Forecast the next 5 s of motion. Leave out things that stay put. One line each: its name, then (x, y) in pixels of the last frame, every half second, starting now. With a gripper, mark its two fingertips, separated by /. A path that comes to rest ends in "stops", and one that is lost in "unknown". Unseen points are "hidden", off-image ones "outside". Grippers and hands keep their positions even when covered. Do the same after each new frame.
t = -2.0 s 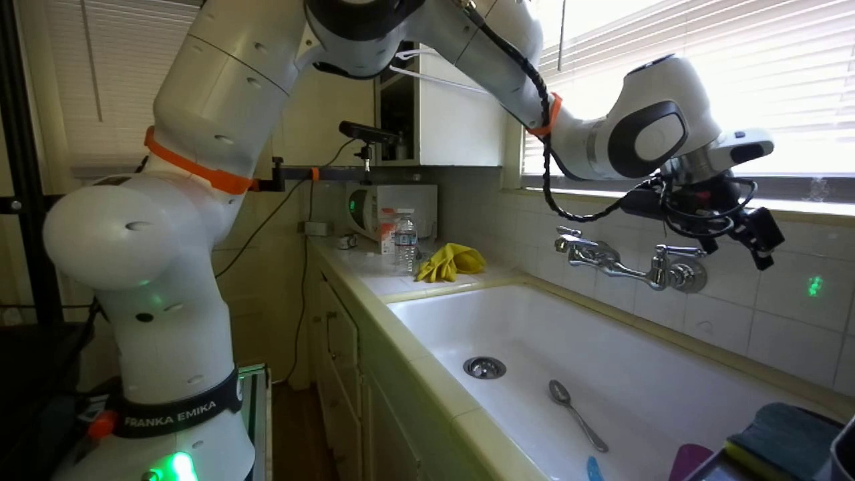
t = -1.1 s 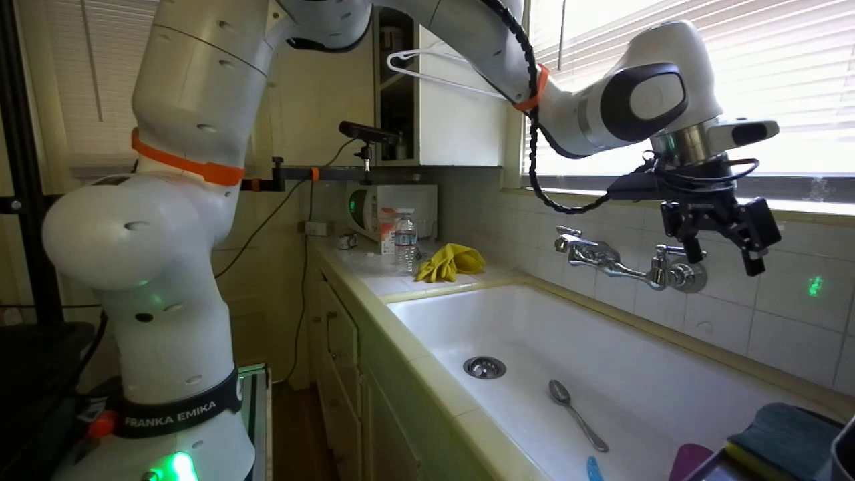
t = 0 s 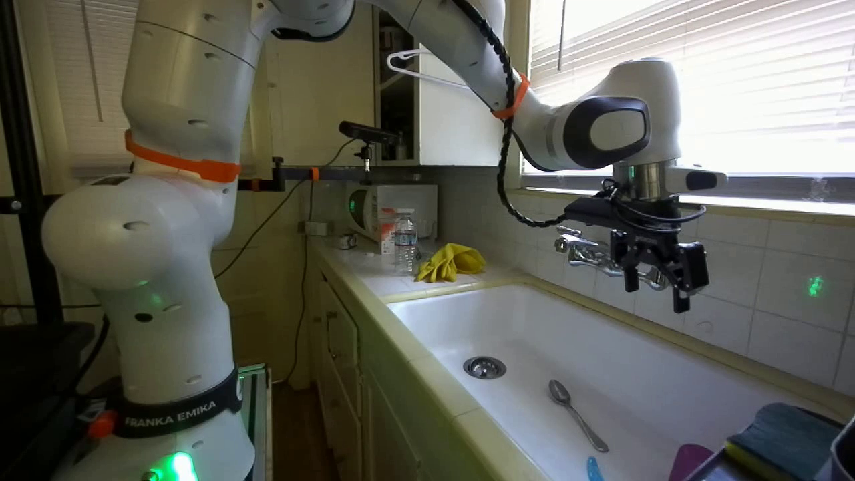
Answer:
gripper: (681, 311)/(634, 292) (650, 328)/(609, 303) (625, 364)/(590, 327) (607, 386)/(578, 346) (604, 391)/(575, 351) (587, 412)/(565, 377) (575, 407)/(569, 397) (577, 403)/(577, 402) (579, 406)/(578, 406) (581, 411)/(581, 411) (572, 414)/(572, 414)

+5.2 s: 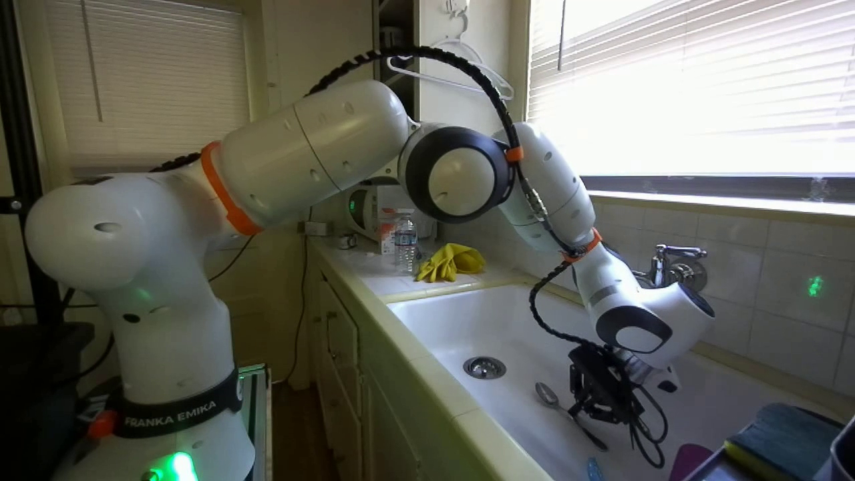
gripper: (572, 415)/(572, 414) (578, 414)/(578, 414) (589, 407)/(589, 407) (596, 402)/(596, 402) (611, 390)/(603, 381) (644, 377)/(617, 351) (687, 358)/(655, 329) (729, 308)/(691, 286) (745, 265)/(702, 249) (753, 254)/(705, 241) (747, 271)/(714, 263)

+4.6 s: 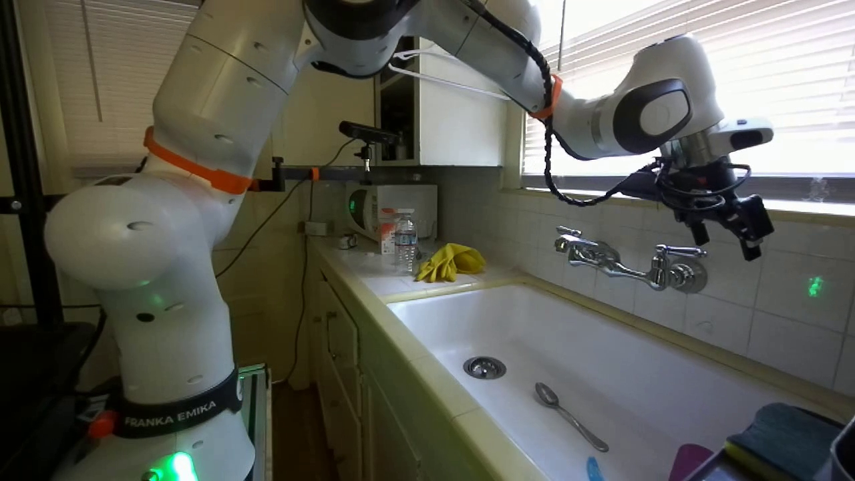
gripper: (753, 257)/(705, 244) (744, 273)/(717, 266) (723, 269)/(723, 269) (717, 265)/(716, 265) (705, 264)/(705, 264) (702, 263)/(701, 263) (697, 262)/(696, 262) stops

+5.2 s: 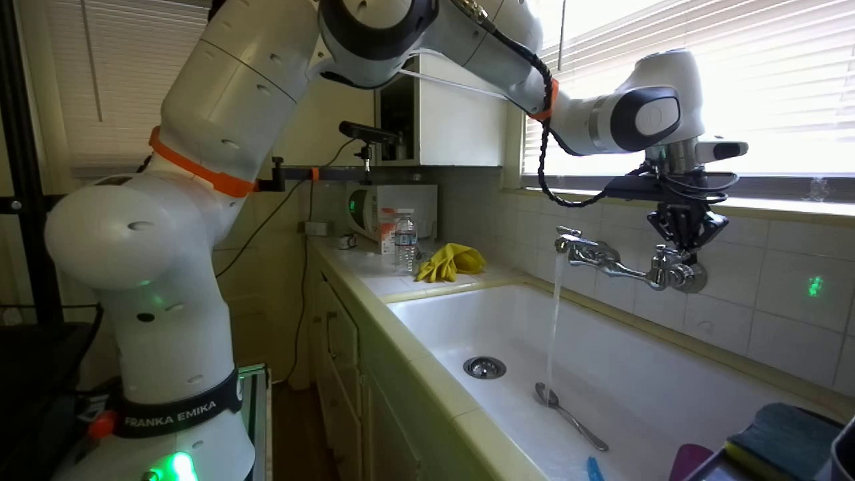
gripper: (691, 264)/(691, 264) (695, 265)/(694, 265) (706, 269)/(706, 269) (709, 271)/(709, 271) (699, 276)/(699, 276) (673, 283)/(673, 283) (674, 273)/(673, 273) (679, 264)/(679, 263) (684, 262)/(683, 262) (697, 262)/(696, 262) (703, 263)/(702, 262)

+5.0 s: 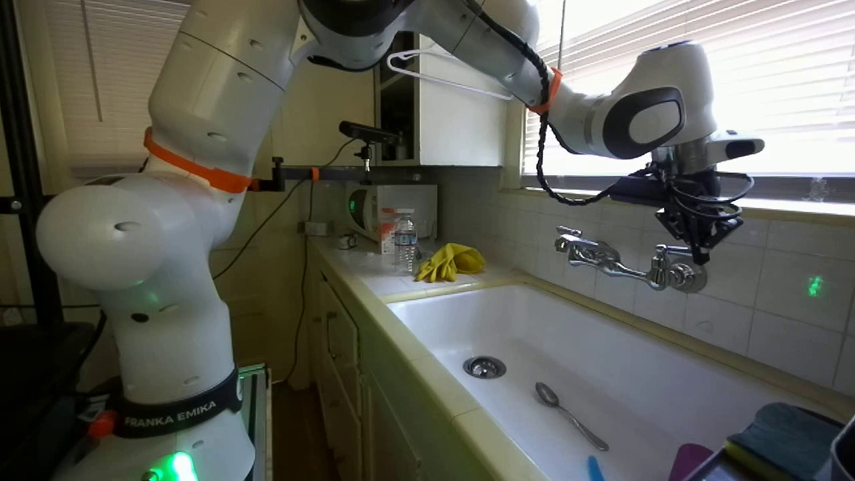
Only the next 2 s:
gripper: (703, 263)/(702, 262) (703, 263)/(701, 262) (711, 270)/(681, 259) (684, 280)/(643, 262) (632, 288)/(597, 270)

